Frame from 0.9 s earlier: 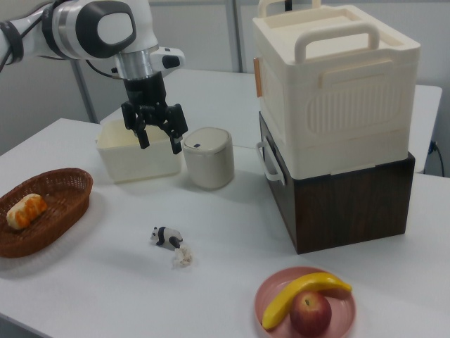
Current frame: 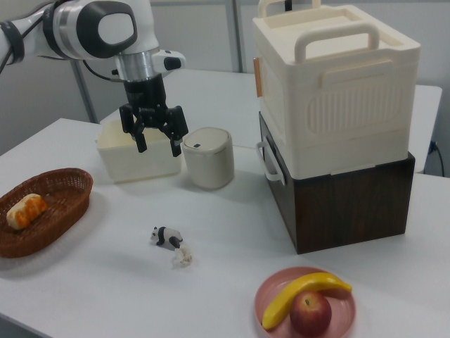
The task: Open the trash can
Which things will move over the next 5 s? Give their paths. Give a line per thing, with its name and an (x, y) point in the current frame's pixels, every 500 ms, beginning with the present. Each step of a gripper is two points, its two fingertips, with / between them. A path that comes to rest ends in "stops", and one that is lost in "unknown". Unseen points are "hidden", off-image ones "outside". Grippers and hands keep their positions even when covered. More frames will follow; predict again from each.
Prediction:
small beige trash can lid: (207, 139) (207, 139) (207, 139) (207, 139) (207, 139) (207, 139) (207, 139) (207, 139) (207, 138) (207, 137) (210, 125)
gripper: (177, 154)/(145, 151) (180, 151)/(160, 149) (182, 132)/(182, 132) (186, 126)/(186, 126) (193, 132)/(192, 132) (197, 140)/(197, 140) (200, 141)/(200, 141) (200, 144)/(199, 144) (200, 144)/(199, 144) (200, 140)/(200, 140) (192, 110)/(186, 110)

